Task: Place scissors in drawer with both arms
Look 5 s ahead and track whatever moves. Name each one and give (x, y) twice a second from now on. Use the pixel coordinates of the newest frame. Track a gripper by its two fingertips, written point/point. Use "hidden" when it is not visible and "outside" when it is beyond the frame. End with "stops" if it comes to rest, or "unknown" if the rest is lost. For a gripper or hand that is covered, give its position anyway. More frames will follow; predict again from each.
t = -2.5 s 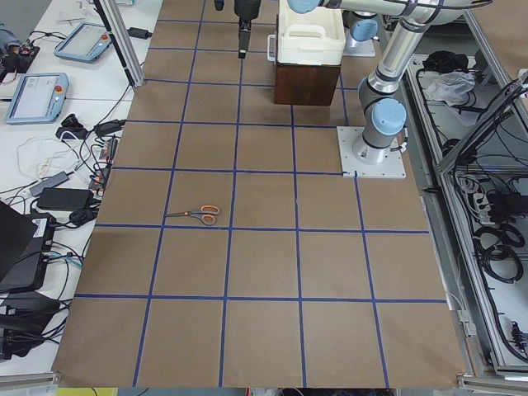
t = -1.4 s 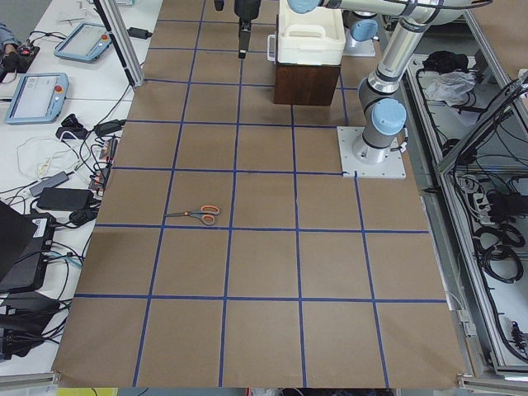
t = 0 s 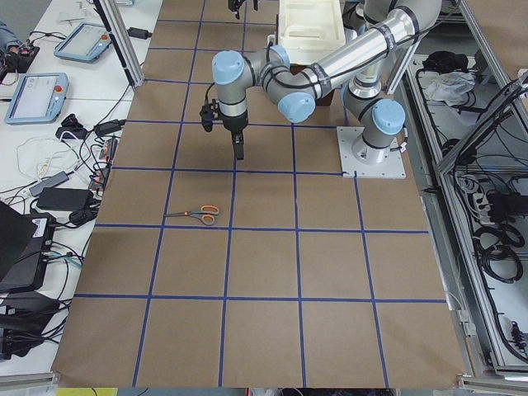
orange-handled scissors: (196, 215) (196, 215) (196, 215) (196, 215) (196, 215) (196, 215) (196, 215) (195, 213) (194, 205) (194, 197) (197, 181)
robot's left gripper: (241, 157)/(240, 137) (209, 190)/(208, 170) (194, 209)/(194, 189) (195, 219)/(195, 199) (195, 222)/(195, 201) (195, 223)/(196, 204) (194, 221)/(196, 204) (193, 220)/(195, 205) (193, 216)/(194, 209) (191, 213)/(192, 206) (189, 184)/(191, 177)
robot's right gripper: (239, 19)/(256, 10) (242, 36)/(260, 29) (245, 48)/(263, 41) (249, 53)/(267, 45) (253, 53)/(271, 44) (255, 55)/(272, 46) (256, 56)/(273, 47) (256, 58)/(273, 48) (257, 59)/(273, 50) (256, 60)/(273, 51) (250, 61)/(267, 53)

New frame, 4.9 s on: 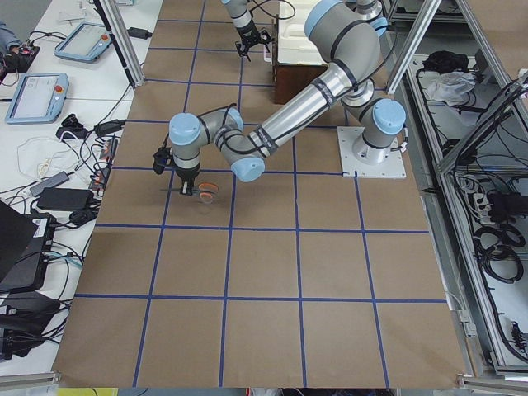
orange-handled scissors: (193, 191) (211, 143) (228, 94) (237, 74) (244, 63) (245, 61) (244, 60) (243, 60) (243, 61) (243, 61) (245, 53)
wooden drawer with white handle: (290, 54) (286, 54) (282, 54) (278, 54) (273, 54) (269, 54) (265, 54) (261, 54) (259, 54) stops
robot's left gripper: (189, 194)/(191, 187) (197, 146)/(202, 141) (218, 94)/(225, 91) (233, 58)/(241, 56) (239, 61)/(247, 60) (240, 61)/(248, 60) (239, 61)/(248, 60) (239, 58)/(247, 57) (240, 58)/(248, 58) (240, 59)/(248, 59) (243, 53)/(251, 52)
robot's right gripper: (251, 61)/(269, 52) (246, 60)/(264, 52) (242, 60)/(260, 53) (237, 61)/(254, 54) (233, 61)/(250, 54) (229, 58)/(247, 51) (225, 59)/(243, 52) (222, 58)/(240, 51) (222, 59)/(239, 52) stops

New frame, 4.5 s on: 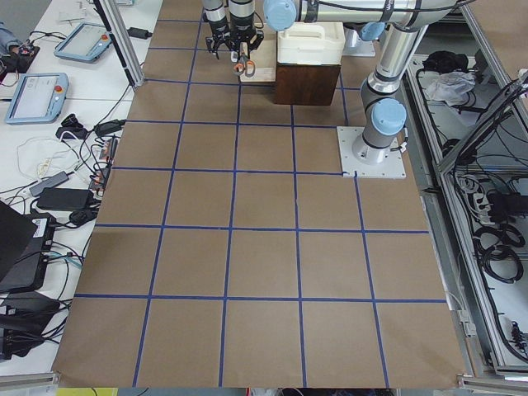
orange-handled scissors: (243, 61) (245, 54) (247, 48) (248, 45) (250, 44) (253, 44) (257, 44) (259, 45) (261, 46) (261, 49) (261, 52)
robot's left gripper: (240, 59)/(248, 59) (243, 53)/(251, 53) (245, 46)/(253, 47) (245, 44)/(252, 44) (247, 42)/(254, 42) (252, 42)/(258, 42) (255, 43)/(262, 43) (259, 44)/(265, 43) (260, 45)/(267, 44) (254, 43)/(273, 41) (242, 36)/(262, 34)
robot's right gripper: (220, 59)/(237, 52) (218, 60)/(235, 52) (218, 53)/(236, 46) (215, 36)/(232, 29) (215, 15)/(227, 6) (219, 1)/outside outside outside stops

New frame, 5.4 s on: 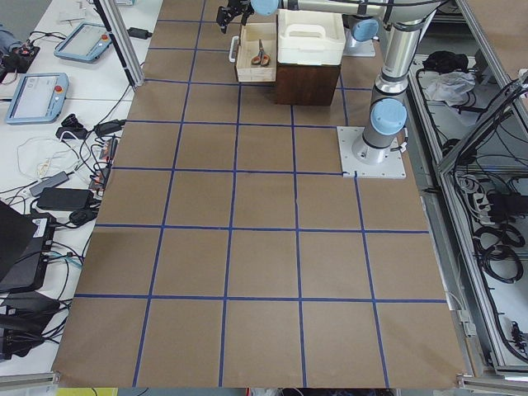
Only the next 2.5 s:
robot's left gripper: (225, 33)/(243, 26) (226, 35)/(231, 22) (250, 51)/(247, 35) (248, 49)/(245, 33) (250, 50)/(249, 33) (250, 50)/(250, 33)

